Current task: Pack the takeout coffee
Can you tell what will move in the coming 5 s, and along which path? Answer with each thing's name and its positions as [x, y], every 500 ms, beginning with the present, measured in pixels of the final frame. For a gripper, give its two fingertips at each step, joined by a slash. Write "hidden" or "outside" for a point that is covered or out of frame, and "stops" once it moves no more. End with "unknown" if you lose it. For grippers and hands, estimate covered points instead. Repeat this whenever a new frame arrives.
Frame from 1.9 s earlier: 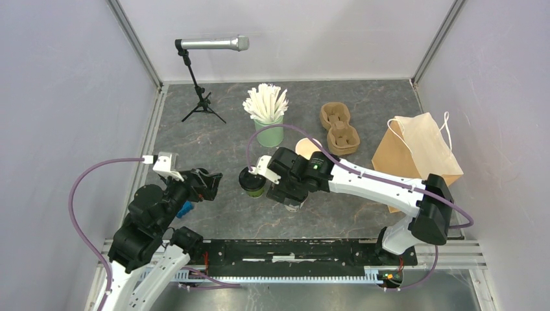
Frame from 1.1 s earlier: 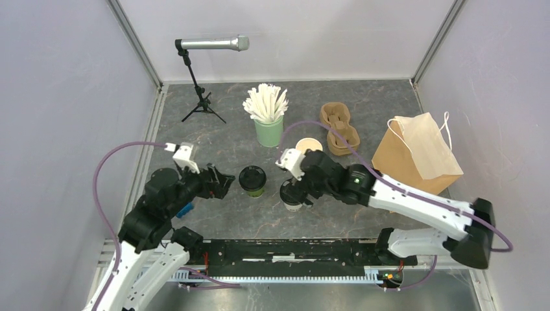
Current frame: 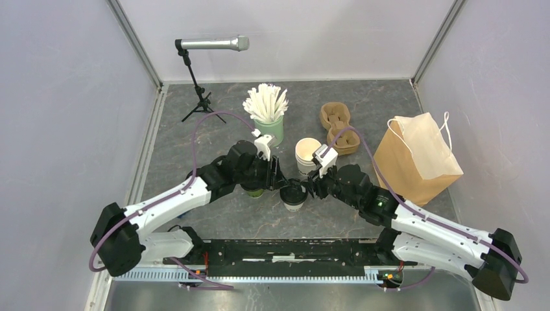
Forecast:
robot's left gripper: [280, 179]/[288, 182] [282, 184]/[289, 186] [284, 185]/[290, 188] [284, 186]/[290, 188] [283, 194]/[290, 196] [284, 181]/[292, 183] [287, 182]/[294, 184] stops
robot's right gripper: [301, 181]/[308, 174] [301, 184]/[307, 178] [302, 188]/[306, 183] [301, 190]/[306, 186] [300, 187]/[305, 180] [301, 187]/[308, 177] [299, 192]/[302, 186] [299, 194]/[303, 189] [301, 198]/[304, 192] [298, 198]/[303, 190] [304, 191]/[320, 182]

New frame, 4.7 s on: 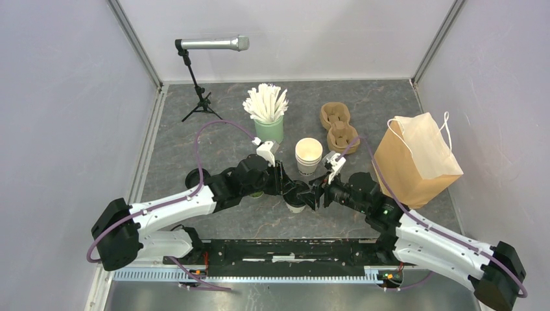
robot's left gripper: [288, 183]/[294, 184] [288, 183]/[294, 184] [288, 184]/[294, 185] [288, 184]/[295, 185] [290, 184]/[296, 185] [291, 184]/[297, 185] [292, 185]/[298, 186] [292, 181]/[301, 183] [263, 155]/[286, 161] [225, 178]/[249, 184] [224, 181]/[248, 189]
robot's right gripper: [297, 195]/[308, 183] [304, 193]/[319, 186] [300, 198]/[313, 193] [300, 201]/[309, 197] [300, 201]/[308, 197] [304, 190]/[315, 185] [308, 192]/[314, 189] [308, 187]/[319, 182] [317, 169]/[339, 156] [329, 152]/[355, 141] [337, 131]/[362, 120]

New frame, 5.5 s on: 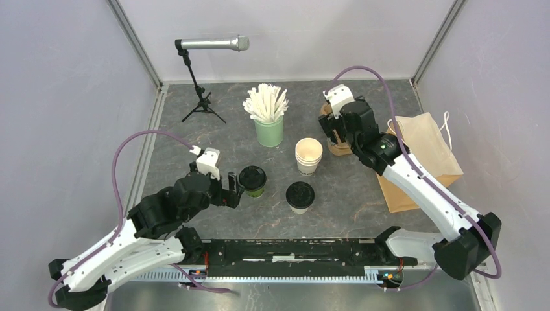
robot's left gripper: [219, 180]/[243, 187] [211, 176]/[235, 181] [228, 162]/[253, 161] [243, 162]/[268, 161] [250, 155]/[275, 156] [233, 168]/[258, 165] [235, 173]/[259, 171] stops
robot's right gripper: [333, 128]/[356, 116] [330, 122]/[348, 112] [328, 97]/[345, 89] [333, 119]/[347, 112] [334, 100]/[352, 93] [303, 160]/[321, 145] [298, 187]/[311, 166] [300, 185]/[314, 164] [301, 196]/[313, 173] [298, 204]/[308, 181] [297, 204]/[307, 180]

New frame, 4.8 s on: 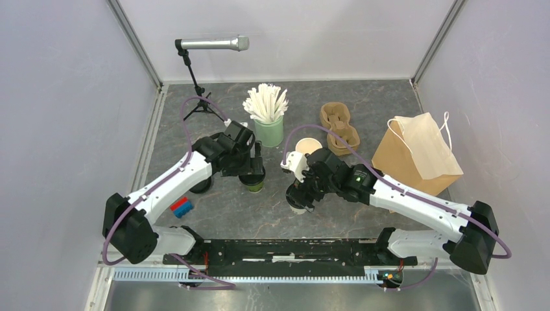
white cup with black lid: [300, 198] [299, 198] [298, 196] [280, 183] [261, 167] [252, 153] stops
green cup with black lid: [253, 177] [253, 176] [249, 174] [231, 164] [218, 153] [222, 148] [223, 143] [223, 147] stops
robot's left gripper: [237, 173]/[260, 171] [239, 175]/[263, 173] [237, 172]/[260, 171] [223, 165]/[245, 161] [204, 155]/[225, 147] [210, 152]/[230, 144] [210, 145]/[231, 137] [210, 148]/[232, 140] [207, 136]/[230, 127] [216, 156]/[239, 148] [220, 163]/[243, 156]
robot's right gripper: [296, 203]/[307, 180] [296, 205]/[305, 182] [294, 202]/[302, 180] [284, 195]/[292, 174] [255, 171]/[264, 151] [244, 157]/[255, 138] [242, 152]/[255, 132] [241, 140]/[255, 120] [244, 140]/[260, 120] [326, 120]/[353, 108] [374, 124]/[405, 114]

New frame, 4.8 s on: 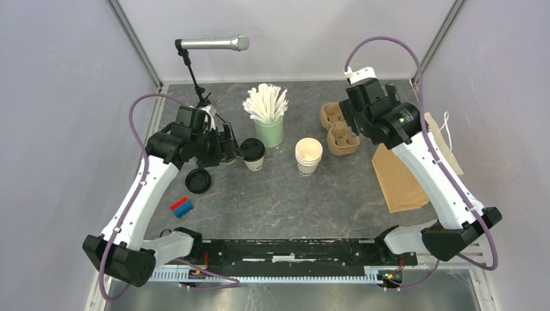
brown paper bag: [416, 162] [415, 162] [415, 159] [405, 143] [364, 141] [304, 185] [294, 187] [287, 186] [281, 186] stops
robot's left gripper: [220, 163]/[242, 156] [221, 163]/[243, 156] [222, 163]/[244, 157] [225, 163]/[247, 156] [217, 158]/[240, 150] [211, 158]/[235, 148] [207, 159]/[228, 147] [212, 164]/[233, 152] [222, 167]/[241, 158] [233, 172]/[251, 166] [233, 168]/[251, 164]
robot's right gripper: [362, 123]/[392, 113] [383, 137]/[412, 130] [393, 127]/[393, 127] [409, 92]/[409, 92] [353, 109]/[353, 109] [283, 165]/[283, 165] [261, 180]/[261, 180] [256, 192]/[255, 171] [271, 121]/[286, 104] [326, 105]/[341, 99] [339, 125]/[352, 121]

